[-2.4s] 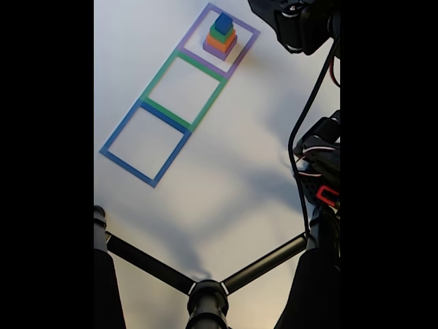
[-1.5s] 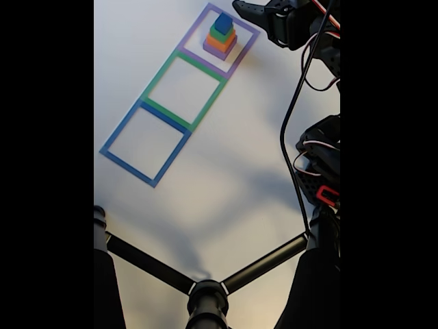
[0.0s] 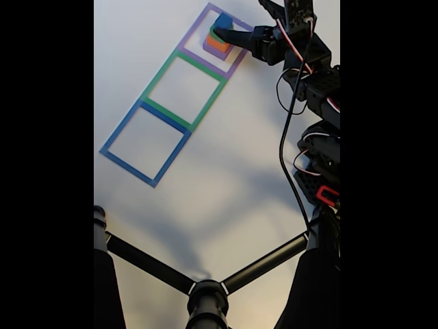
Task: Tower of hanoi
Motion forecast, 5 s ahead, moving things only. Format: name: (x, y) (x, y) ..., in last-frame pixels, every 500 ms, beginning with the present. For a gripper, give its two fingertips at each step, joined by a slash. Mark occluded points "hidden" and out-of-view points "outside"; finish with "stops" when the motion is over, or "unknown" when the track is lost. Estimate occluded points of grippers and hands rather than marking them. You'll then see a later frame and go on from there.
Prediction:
black robot gripper: (214, 30)/(260, 0) (206, 41)/(248, 8) (200, 42)/(242, 8) (196, 44)/(236, 10) (197, 34)/(231, 9) (203, 30)/(231, 11) (210, 26)/(232, 12) (219, 22)/(233, 12) (212, 11)/(226, 6) (205, 0)/(219, 0) (236, 0)/(250, 0)

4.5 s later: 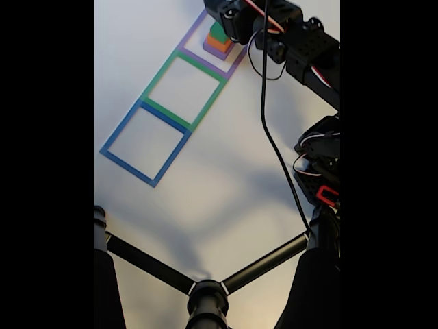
small blue cube: hidden hidden (247, 15) (209, 53) (198, 63) (197, 66) (188, 80) (186, 82) (185, 84) stops
black robot gripper: (205, 0)/(219, 0) (236, 0)/(250, 0) (237, 25)/(252, 10) (201, 60)/(214, 47) (189, 68)/(201, 54) (188, 71)/(198, 58) (180, 85)/(190, 72) (179, 87)/(188, 74) (176, 92)/(187, 74) (170, 100)/(187, 73) (175, 81)/(184, 64)

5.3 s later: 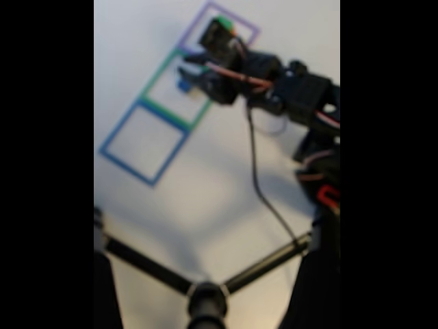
black robot gripper: (179, 69)/(183, 58) (246, 36)/(255, 27) (262, 32)/(297, 0) (232, 23)/(279, 0) (206, 21)/(255, 0) (204, 30)/(252, 1) (203, 39)/(248, 3) (195, 53)/(236, 15) (193, 51)/(229, 19) (203, 36)/(228, 19) (208, 31)/(227, 19)

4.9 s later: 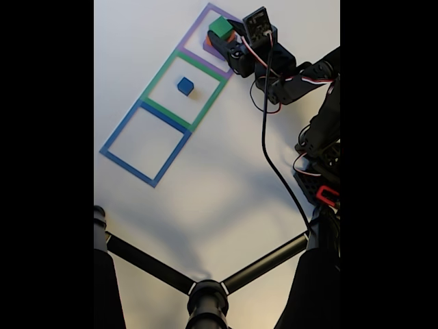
green cube: (221, 29) (218, 27) hidden (238, 1) (219, 45) (193, 82) (173, 108) (162, 124) (156, 136) (154, 139) (153, 141)
black robot gripper: (209, 32)/(227, 20) (205, 25)/(224, 14) (202, 0)/(220, 0) (227, 11)/(245, 0) (208, 59)/(227, 34) (185, 95)/(198, 72) (166, 120)/(175, 97) (154, 135)/(161, 113) (148, 149)/(154, 124) (143, 160)/(148, 127) (130, 158)/(136, 118)

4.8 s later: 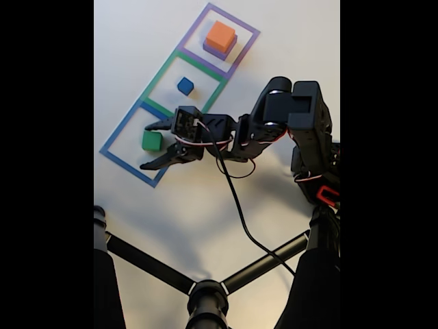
black robot gripper: (140, 167)/(145, 128) (114, 145)/(123, 103) (176, 78)/(183, 64) (236, 50)/(246, 36) (215, 66)/(231, 43) (194, 82)/(215, 50) (176, 97)/(202, 57) (174, 106)/(197, 65) (173, 110)/(195, 70) (170, 107)/(190, 72) (169, 105)/(187, 74)

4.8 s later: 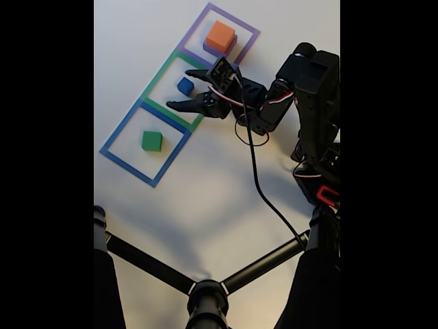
small blue cube: (185, 86) (185, 86) (185, 86) (185, 86) (185, 86) (185, 85) (179, 79) (196, 69) (210, 81) (194, 105) (170, 123)
black robot gripper: (166, 104)/(185, 72) (172, 108)/(190, 78) (173, 103)/(190, 77) (172, 99)/(187, 77) (177, 92)/(187, 77) (178, 90)/(187, 76) (171, 85)/(181, 69) (188, 78)/(199, 61) (203, 92)/(214, 72) (188, 116)/(197, 95) (164, 131)/(171, 112)

